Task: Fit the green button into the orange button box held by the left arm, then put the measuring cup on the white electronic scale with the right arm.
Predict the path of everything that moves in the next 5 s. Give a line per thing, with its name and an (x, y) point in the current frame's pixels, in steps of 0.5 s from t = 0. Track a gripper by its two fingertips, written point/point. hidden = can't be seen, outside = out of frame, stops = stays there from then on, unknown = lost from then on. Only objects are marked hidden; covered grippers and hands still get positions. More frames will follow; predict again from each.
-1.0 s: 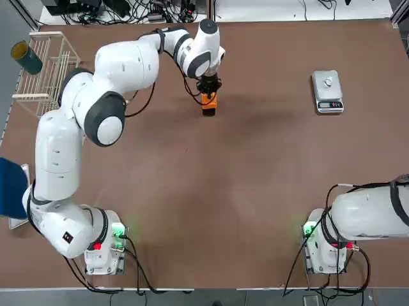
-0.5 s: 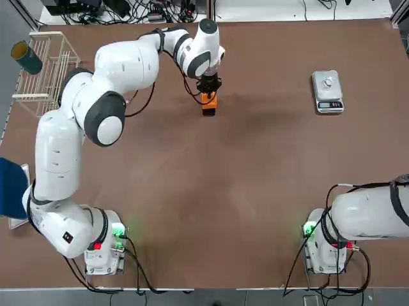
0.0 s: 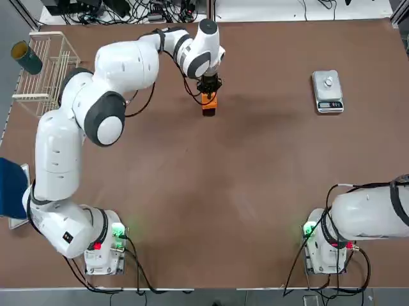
right gripper: (347, 5)/(372, 1) (347, 5)/(372, 1) (347, 6)/(372, 1) (346, 8)/(372, 3) (346, 9)/(372, 4) (346, 10)/(371, 5) (348, 8)/(373, 4) (353, 4)/(379, 1) (354, 5)/(380, 2) (353, 6)/(379, 5) (350, 9)/(374, 10)

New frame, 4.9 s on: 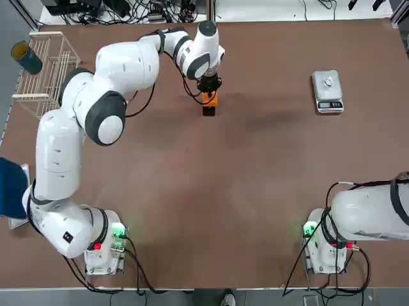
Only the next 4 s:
left gripper: (208, 95)/(212, 95) (208, 95)/(212, 95) (208, 95)/(212, 95) (208, 95)/(212, 95) (208, 95)/(213, 94) (198, 79)/(204, 78) (181, 58)/(189, 57) (144, 22)/(155, 20) outside

